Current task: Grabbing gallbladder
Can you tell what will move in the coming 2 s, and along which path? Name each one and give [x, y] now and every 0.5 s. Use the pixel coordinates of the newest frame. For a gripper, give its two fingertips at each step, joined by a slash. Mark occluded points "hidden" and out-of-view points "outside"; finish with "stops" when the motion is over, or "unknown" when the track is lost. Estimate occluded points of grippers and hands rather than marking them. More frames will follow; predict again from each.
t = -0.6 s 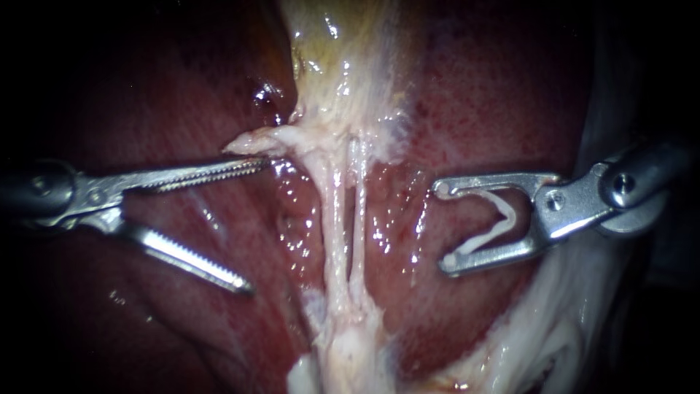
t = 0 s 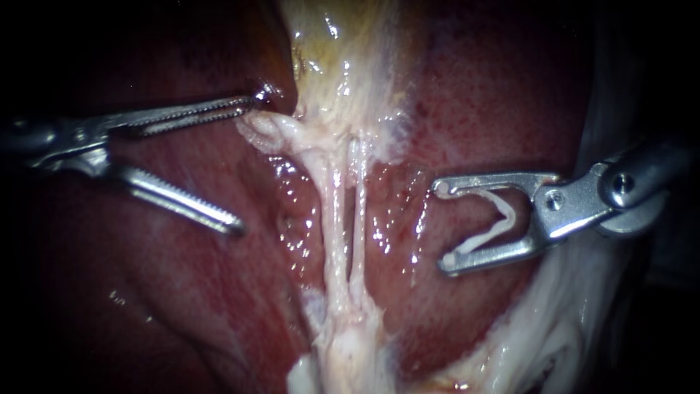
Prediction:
left gripper: [259, 102]/[242, 228] [284, 87]/[278, 202] [300, 116]/[298, 183] [298, 142]/[299, 158] [275, 118]/[276, 132]

